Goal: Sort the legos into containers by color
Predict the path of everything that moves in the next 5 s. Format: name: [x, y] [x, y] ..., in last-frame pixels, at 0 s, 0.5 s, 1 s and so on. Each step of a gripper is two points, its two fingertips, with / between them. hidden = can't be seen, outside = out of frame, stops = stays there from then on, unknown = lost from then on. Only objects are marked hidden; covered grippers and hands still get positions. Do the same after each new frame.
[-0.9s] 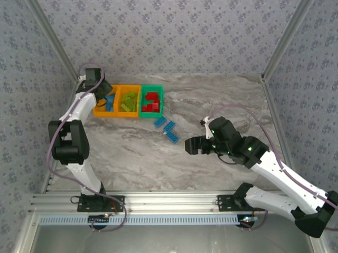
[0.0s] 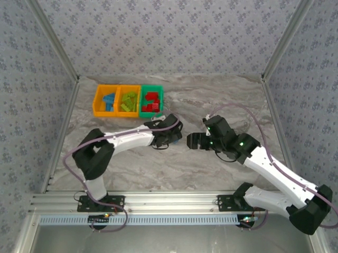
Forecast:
blue lego brick: [172, 137] [171, 138] [169, 140] hidden [107, 106] hidden [105, 106] stops
blue lego brick: hidden hidden hidden [169, 126] [169, 126] [169, 126] hidden [165, 126] [144, 114] [123, 102] [106, 92]
robot's left gripper: [163, 140]/[176, 134] [164, 139]/[173, 135] [163, 140]/[167, 138] [122, 107]/[126, 103] [99, 103]/[106, 97] [127, 104]/[135, 99] [163, 126]/[173, 128] [167, 127]/[174, 129] [160, 115]/[165, 116] [105, 96]/[109, 94] [102, 88]/[107, 83]
robot's right gripper: [190, 140]/[206, 140] [195, 139]/[211, 139] [191, 143]/[206, 143] [188, 141]/[203, 141] [191, 142]/[206, 142] [189, 141]/[205, 141] [189, 139]/[205, 140] [192, 139]/[208, 141] [193, 140]/[208, 141] [194, 141]/[210, 142] [196, 142]/[212, 144]

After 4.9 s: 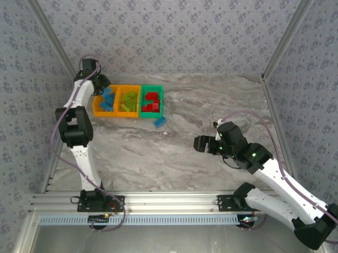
blue lego brick: [160, 122] [160, 122] hidden [161, 121] [164, 121] [152, 103] [108, 101] hidden hidden hidden [108, 99]
robot's left gripper: [100, 88]/[106, 83] [122, 94]/[128, 89] [153, 121]/[162, 122] [154, 122]/[163, 125] [161, 126]/[165, 127] [150, 109]/[154, 110] [103, 94]/[107, 91] [105, 98]/[113, 94] [110, 113]/[124, 112] [98, 125]/[117, 124] [96, 124]/[113, 122]
robot's right gripper: [196, 142]/[212, 144] [194, 141]/[209, 143] [193, 140]/[209, 143] [194, 140]/[209, 142] [194, 140]/[210, 143] [194, 140]/[210, 143] [195, 141]/[211, 144] [196, 141]/[212, 143] [230, 127]/[251, 132] [233, 124]/[251, 129] [228, 120]/[246, 122]

